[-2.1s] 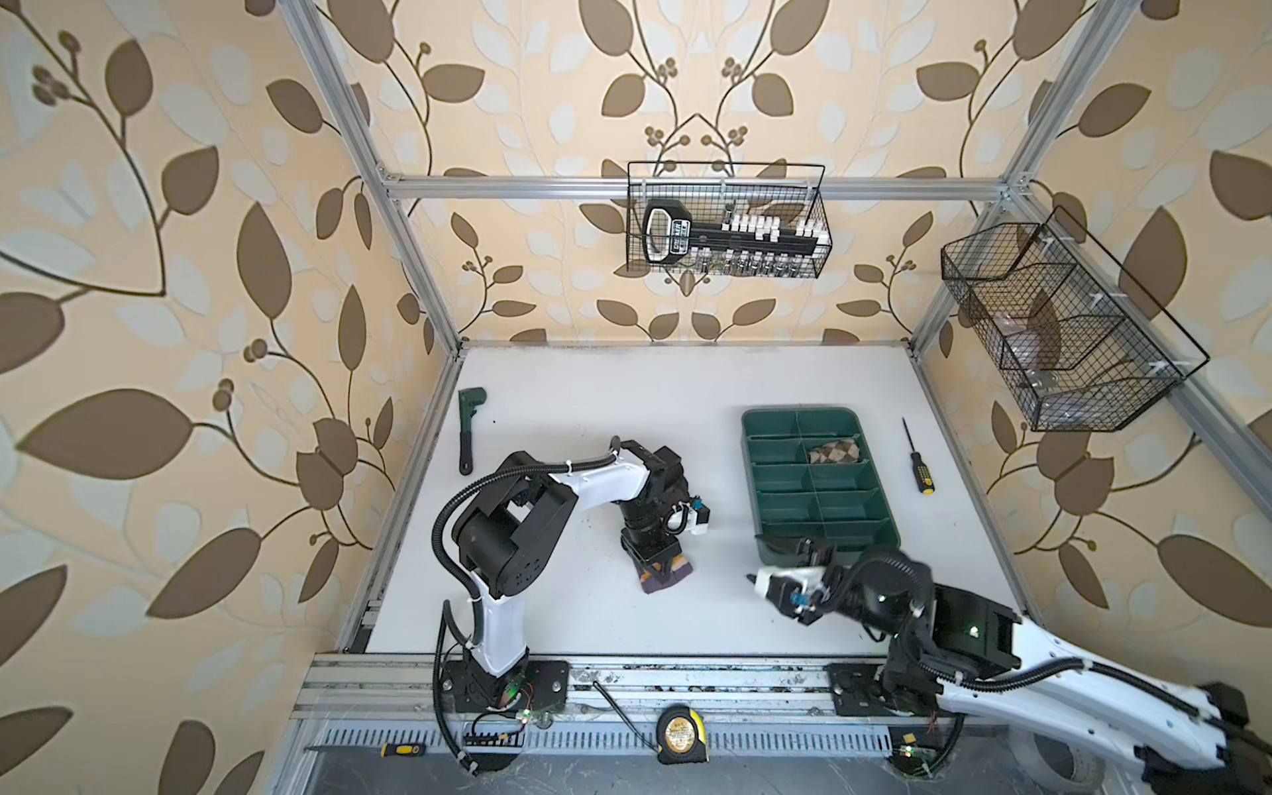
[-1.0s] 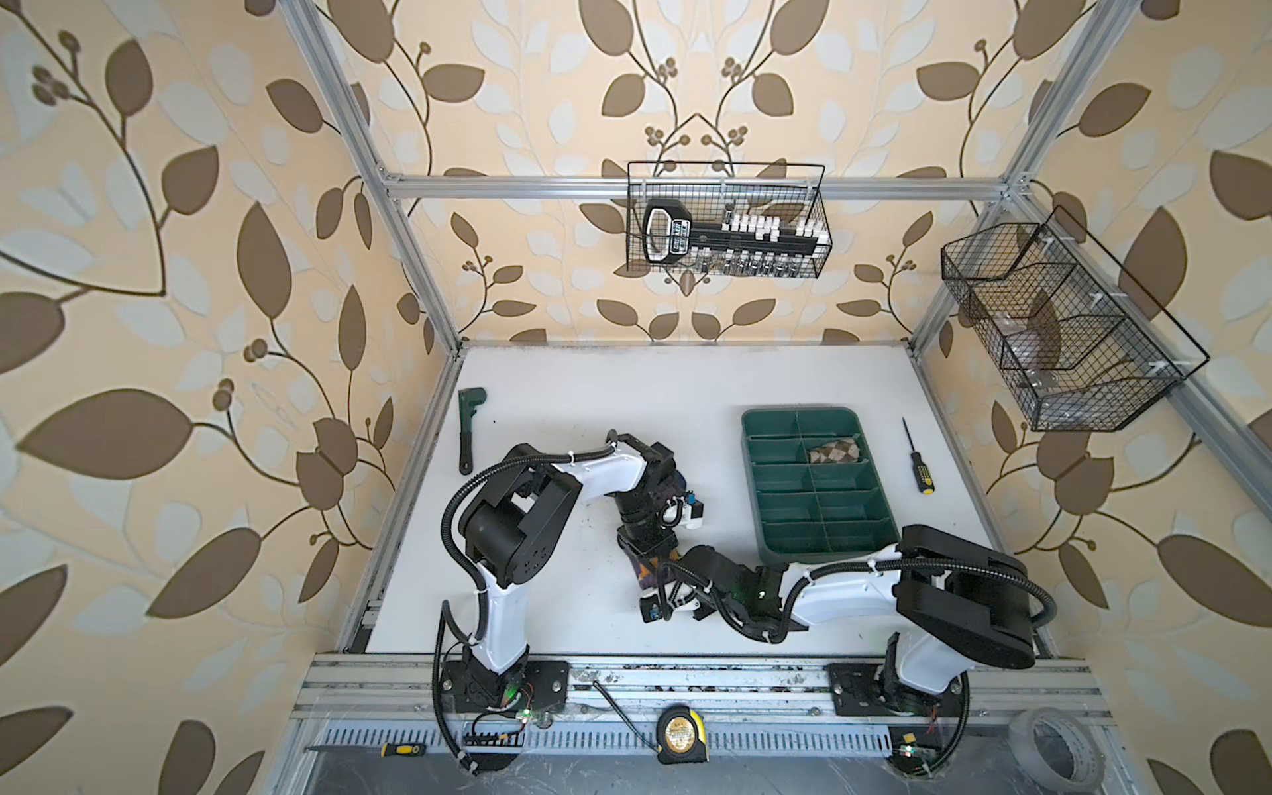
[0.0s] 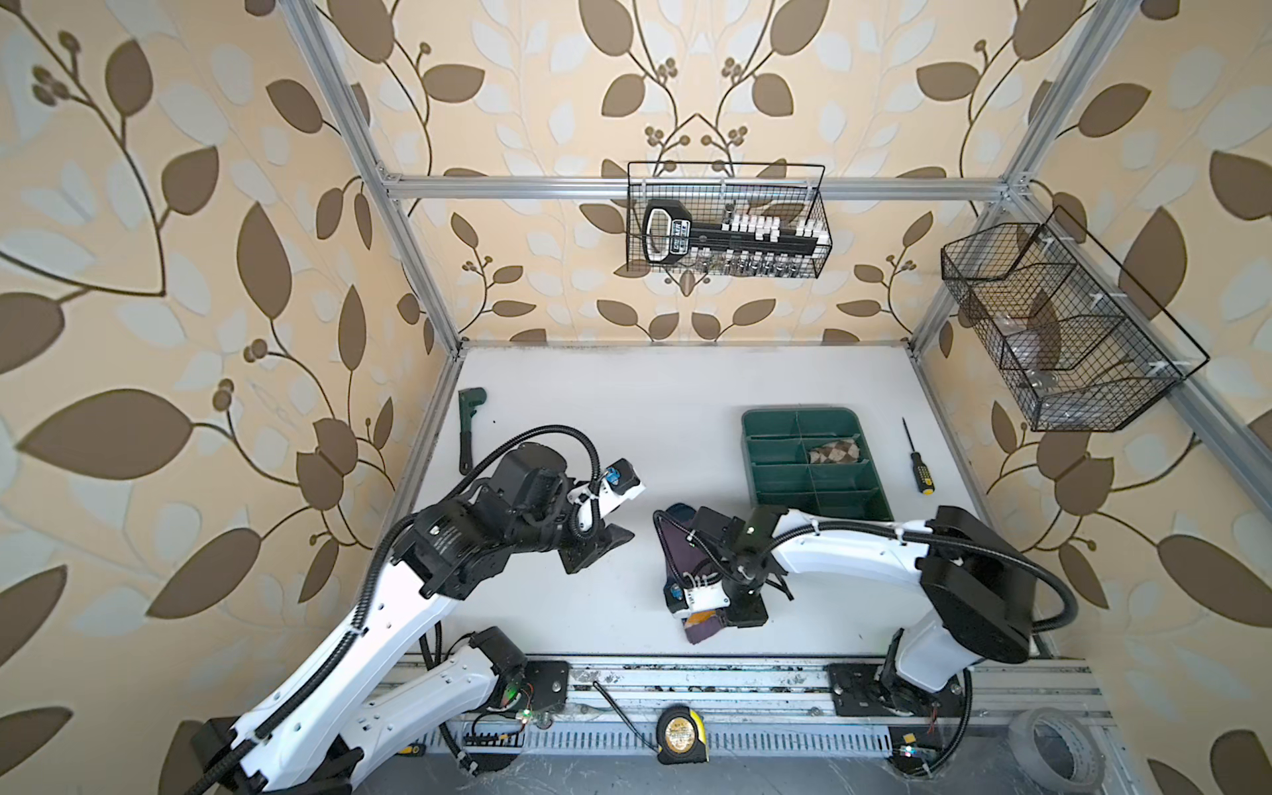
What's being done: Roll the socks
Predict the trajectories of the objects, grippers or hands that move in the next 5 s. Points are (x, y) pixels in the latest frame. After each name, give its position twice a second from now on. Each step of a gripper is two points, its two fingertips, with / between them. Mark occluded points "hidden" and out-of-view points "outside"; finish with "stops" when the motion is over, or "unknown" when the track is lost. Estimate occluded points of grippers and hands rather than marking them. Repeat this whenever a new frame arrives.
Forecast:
purple sock with teal and orange patches: (688, 570) (691, 568) (693, 563) (702, 570) (716, 583) (718, 586) (713, 582) (709, 575) (704, 567) (701, 570) (700, 579)
left gripper: (634, 537)/(626, 529) (685, 588)/(682, 577) (722, 612)/(718, 601) (722, 612)/(721, 604) (716, 609)/(725, 601) (711, 604)/(725, 596) (708, 598)/(721, 590) (693, 577)/(704, 567) (679, 555)/(686, 543) (655, 531)/(656, 520) (640, 543)/(635, 534)
right gripper: (708, 594)/(713, 582) (711, 591)/(724, 586) (712, 588)/(725, 584) (735, 562)/(748, 558) (774, 516)/(786, 510) (762, 532)/(774, 524) (718, 590)/(729, 580) (711, 589)/(721, 578) (704, 587)/(713, 576) (704, 593)/(713, 582) (711, 603)/(724, 596)

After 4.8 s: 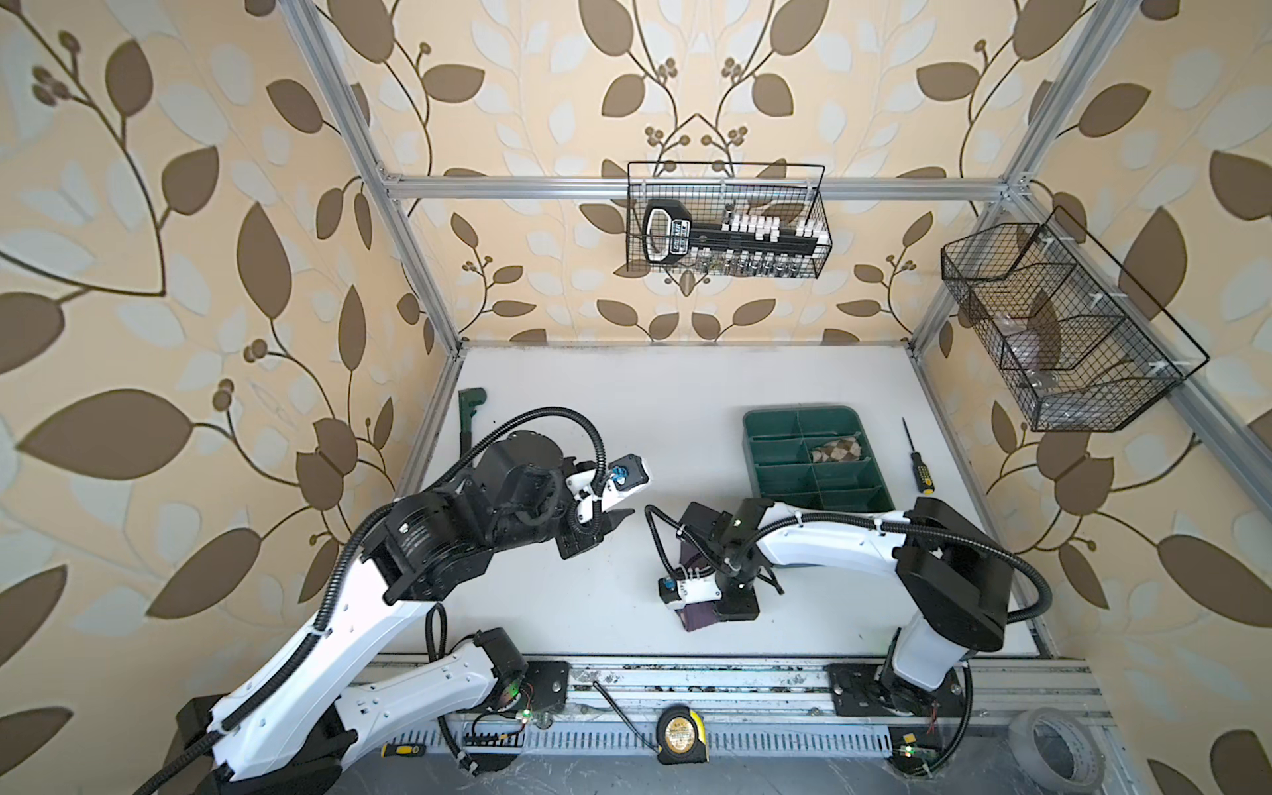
purple sock with teal and orange patches: (700, 580) (702, 576) (702, 576) (704, 571) (707, 564) (710, 556) (710, 549) (704, 574) (702, 570) (695, 569) (692, 557)
left gripper: (634, 513)/(626, 507) (648, 588)/(648, 574) (676, 576)/(672, 562) (713, 603)/(709, 589) (726, 607)/(720, 594) (723, 595)/(715, 584) (712, 590)/(710, 576) (690, 582)/(704, 572) (688, 576)/(702, 566) (684, 573)/(698, 565) (671, 542)/(683, 531)
right gripper: (710, 602)/(721, 594) (713, 604)/(727, 598) (718, 602)/(731, 598) (716, 589)/(730, 585) (724, 577)/(738, 573) (739, 564)/(753, 560) (743, 533)/(755, 525) (801, 477)/(813, 475) (727, 578)/(737, 568) (699, 580)/(709, 570) (697, 572)/(705, 561)

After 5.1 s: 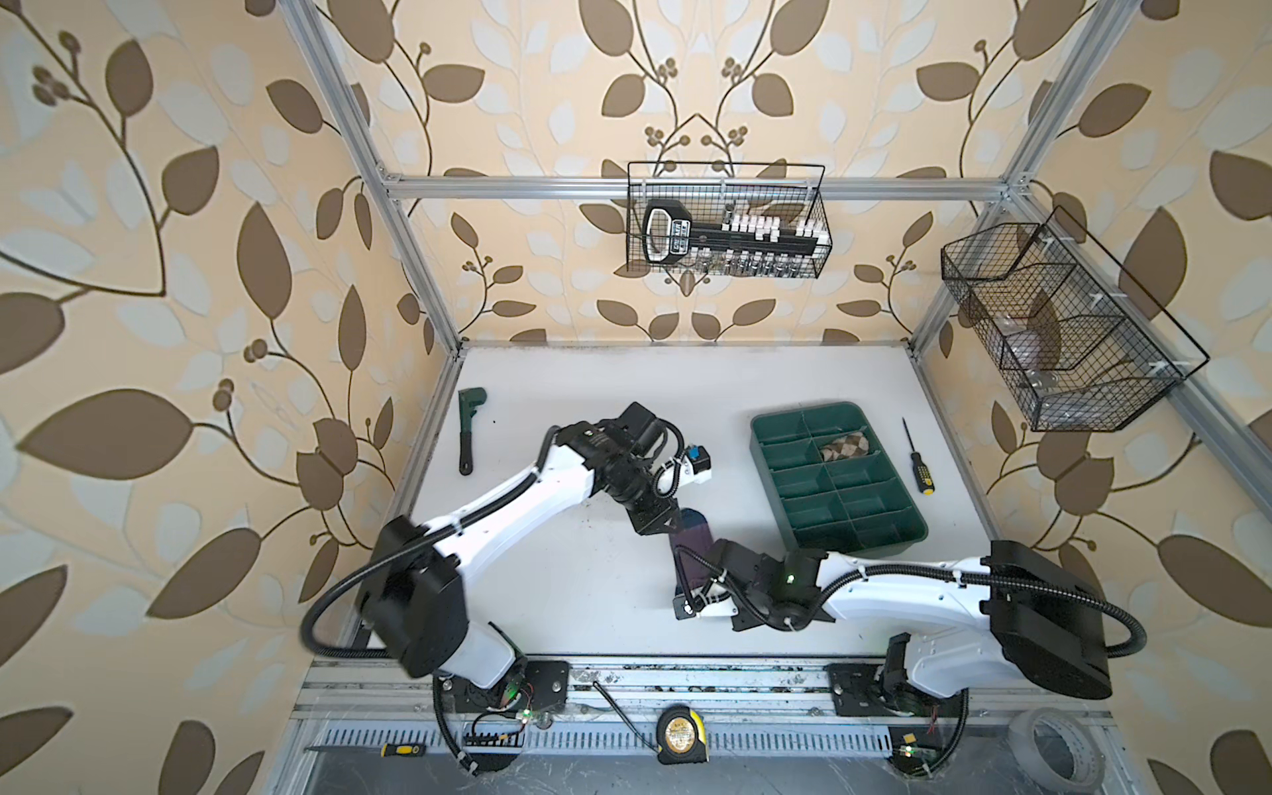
left gripper: (668, 535)/(680, 523) (636, 543)/(628, 537) (682, 574)/(673, 566) (716, 597)/(708, 589) (700, 589)/(701, 581) (684, 581)/(693, 573) (671, 574)/(687, 566) (667, 573)/(683, 565) (662, 565)/(677, 556) (655, 526)/(661, 517) (679, 551)/(677, 540)
right gripper: (698, 570)/(706, 558) (706, 582)/(718, 574) (709, 580)/(722, 574) (713, 577)/(727, 573) (721, 570)/(735, 566) (729, 562)/(743, 558) (730, 558)/(743, 554) (702, 567)/(714, 560) (682, 575)/(692, 565) (695, 578)/(705, 566) (701, 568)/(713, 560)

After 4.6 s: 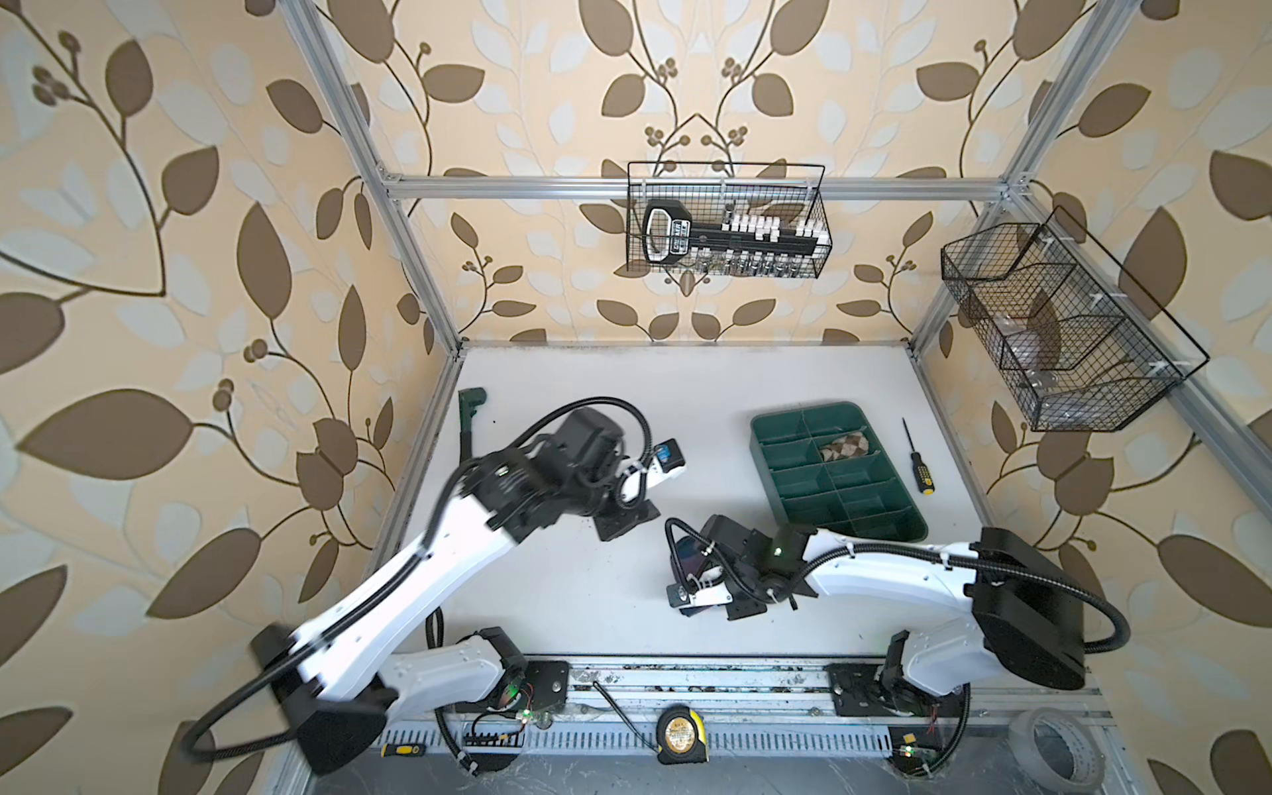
left gripper: (654, 519)/(658, 509) (685, 558)/(682, 547) (709, 589)/(702, 578) (706, 586)/(706, 574) (702, 582)/(709, 571) (697, 577)/(709, 567) (684, 570)/(700, 560) (684, 568)/(700, 558) (684, 567)/(700, 558) (647, 543)/(660, 525) (610, 521)/(614, 495)
right gripper: (698, 578)/(708, 566) (702, 565)/(714, 559) (714, 547)/(727, 543) (758, 508)/(767, 493) (802, 470)/(807, 443) (820, 464)/(822, 421) (745, 574)/(749, 509) (731, 586)/(733, 556) (700, 572)/(709, 556) stops

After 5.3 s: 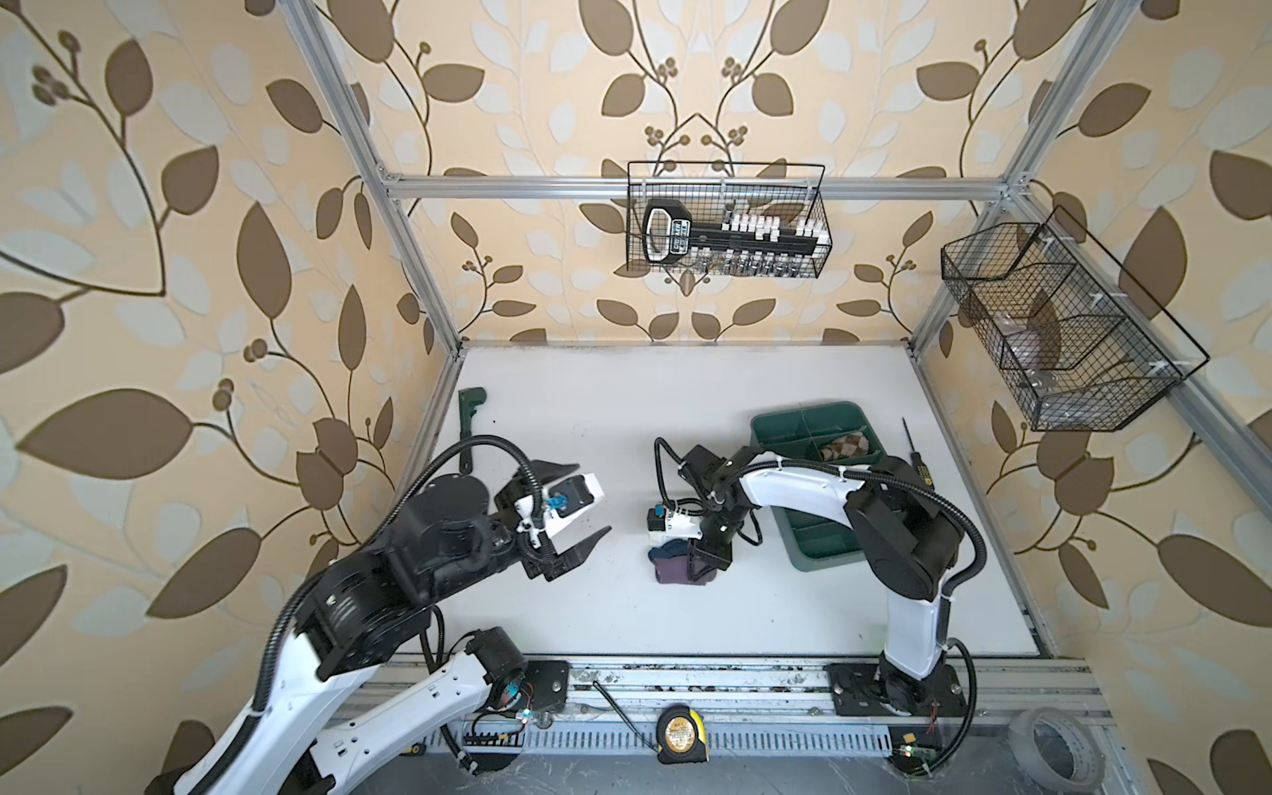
purple sock with teal and orange patches: (682, 562) (682, 562) (682, 555) hidden (692, 531) (689, 529) (685, 528) (678, 529) (686, 541) (702, 562) (761, 459)
left gripper: (610, 529)/(594, 509) (688, 594)/(678, 572) (696, 568)/(682, 556) (696, 549)/(687, 537) (681, 533)/(691, 523) (676, 525)/(690, 516) (673, 520)/(687, 511) (666, 519)/(680, 511) (666, 529)/(678, 519) (620, 515)/(638, 479) (598, 533)/(614, 491)
right gripper: (696, 568)/(710, 564) (700, 560)/(713, 558) (702, 555)/(715, 551) (741, 525)/(752, 517) (786, 509)/(796, 506) (741, 519)/(751, 511) (684, 530)/(694, 517) (674, 525)/(684, 515) (686, 543)/(696, 531) (710, 564)/(721, 556) (763, 471)/(773, 459)

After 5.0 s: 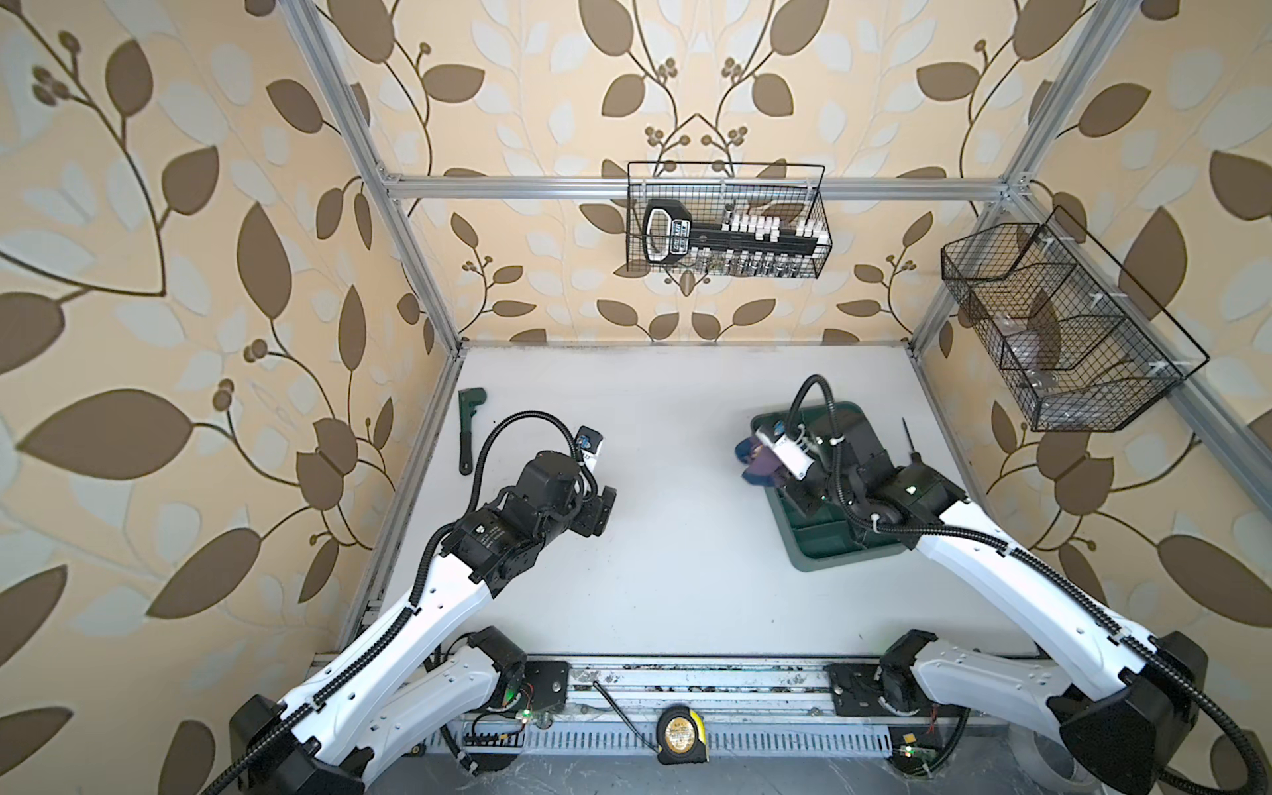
purple sock with teal and orange patches: (761, 459) (811, 449) (781, 497) (767, 507) (759, 513) (759, 513) (759, 513) (759, 513) (759, 513) (751, 519) (658, 505)
green compartment tray: (837, 483) (837, 483) (825, 497) (805, 502) (793, 505) (793, 505) (793, 505) (793, 505) (793, 505) (781, 511) (686, 509)
left gripper: (598, 533)/(614, 491) (602, 535)/(618, 493) (602, 535)/(618, 493) (603, 536)/(619, 493) (605, 534)/(619, 490) (607, 527)/(617, 484) (629, 513)/(628, 470) (708, 525)/(701, 488) (771, 525)/(767, 505) (765, 531)/(759, 511) (660, 513)/(666, 493)
right gripper: (763, 471)/(773, 459) (809, 459)/(819, 451) (777, 509)/(787, 499) (762, 514)/(773, 506) (754, 510)/(766, 503) (756, 492)/(768, 483) (830, 479)/(842, 455) (907, 532)/(916, 480) (872, 529)/(878, 489) (863, 533)/(867, 491) (851, 537)/(853, 493)

